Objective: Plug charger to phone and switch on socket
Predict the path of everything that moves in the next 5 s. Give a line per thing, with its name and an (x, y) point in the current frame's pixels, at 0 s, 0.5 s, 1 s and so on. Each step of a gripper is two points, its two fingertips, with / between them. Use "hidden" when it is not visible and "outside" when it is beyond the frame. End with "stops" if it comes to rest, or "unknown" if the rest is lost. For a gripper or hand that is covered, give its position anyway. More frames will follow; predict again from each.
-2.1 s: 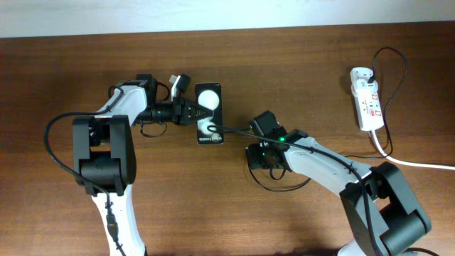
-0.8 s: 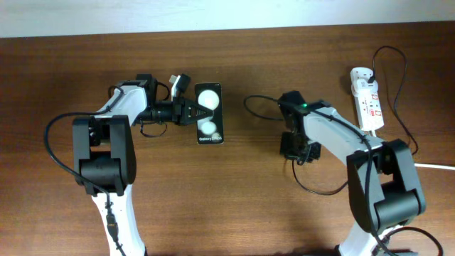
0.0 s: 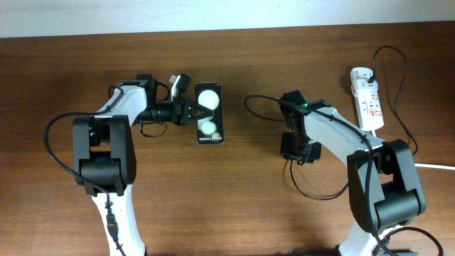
black Galaxy phone: (209, 113) (209, 113) (209, 113) (208, 112) (208, 111) (208, 111) (208, 109) (206, 107) stops
black charger cable: (369, 143) (369, 143) (370, 144) (348, 152) (324, 160) (323, 157) stops
robot's left gripper: (212, 112)/(212, 112) (212, 112)/(212, 112) (212, 112)/(212, 112) (211, 112)/(211, 112) (211, 110)/(211, 110) (211, 110)/(211, 110) (211, 108)/(211, 108) (211, 108)/(211, 108) (207, 104)/(207, 104) stops
robot's right gripper: (292, 158)/(303, 160) (291, 160)/(299, 162) (293, 163)/(294, 163) (256, 167)/(256, 167) (207, 165)/(208, 165) (211, 156)/(211, 156) (210, 153)/(210, 153) (213, 151)/(214, 151) (208, 146)/(209, 146) stops

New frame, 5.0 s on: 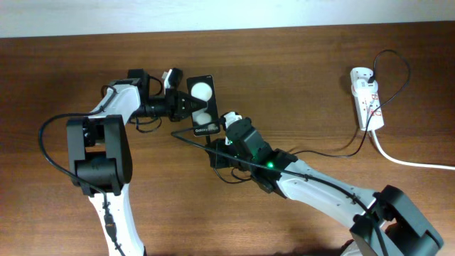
black Galaxy phone: (203, 105) (201, 102) (200, 100) (199, 100) (199, 100) (211, 114) (215, 120) (218, 128) stops
robot's left gripper: (207, 105)/(207, 105) (206, 103)/(206, 103) (204, 101)/(204, 101) (203, 99)/(203, 99) (201, 97)/(201, 97) (211, 112)/(211, 112) (216, 116)/(216, 115) (219, 130)/(225, 128) (215, 127)/(235, 120) stops
robot's right gripper: (208, 145)/(208, 145) (207, 142)/(207, 142) (205, 139)/(206, 139) (205, 136)/(205, 136) (203, 133)/(203, 133) (215, 119)/(242, 115) (249, 127)/(268, 131) (260, 125)/(284, 131) stops

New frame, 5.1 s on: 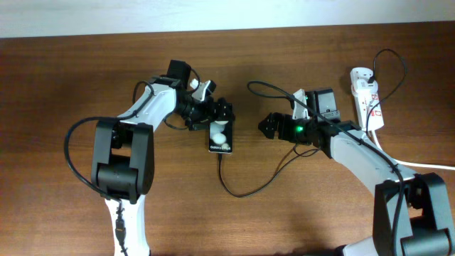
robot's left gripper: (213, 125)/(234, 119) (211, 125)/(233, 118) (206, 125)/(227, 116) (179, 127)/(196, 107) (179, 128)/(196, 107) (172, 128)/(197, 113) (170, 126)/(197, 114) stops
robot's right gripper: (260, 126)/(284, 131) (260, 126)/(284, 131) (260, 126)/(285, 131) (260, 126)/(285, 131) (260, 126)/(284, 131) (260, 126)/(285, 131) (260, 126)/(284, 131) (275, 93)/(308, 99) (361, 90)/(402, 99) (369, 90)/(404, 104) (376, 95)/(404, 112)

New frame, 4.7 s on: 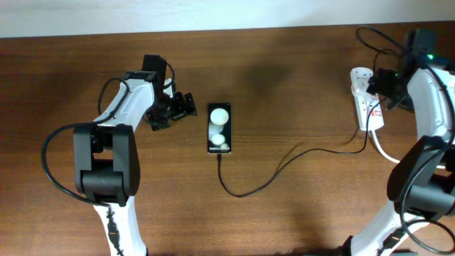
robot's left gripper: (169, 126)/(196, 114) (169, 126)/(196, 114) (169, 126)/(196, 114) (169, 126)/(196, 114) (169, 126)/(196, 114) (169, 126)/(196, 114) (169, 126)/(196, 114) (169, 126)/(196, 114) (169, 125)/(196, 114) (123, 137)/(153, 123) (127, 191)/(157, 178)
robot's right gripper: (376, 91)/(409, 106) (373, 98)/(400, 116) (377, 95)/(402, 114) (373, 97)/(397, 117) (366, 100)/(390, 120) (376, 96)/(404, 114) stops

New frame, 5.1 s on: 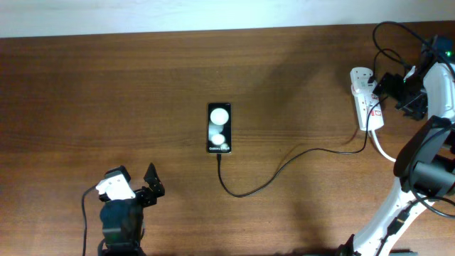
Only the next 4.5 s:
robot's left gripper: (122, 181)/(153, 170) (107, 165)/(146, 160) stops
robot's right gripper: (376, 96)/(404, 114) (376, 96)/(404, 114) (376, 96)/(404, 114) (407, 65)/(441, 86) (405, 67)/outside (323, 159)/(356, 158) (312, 180)/(344, 177) (314, 158)/(352, 150) stops

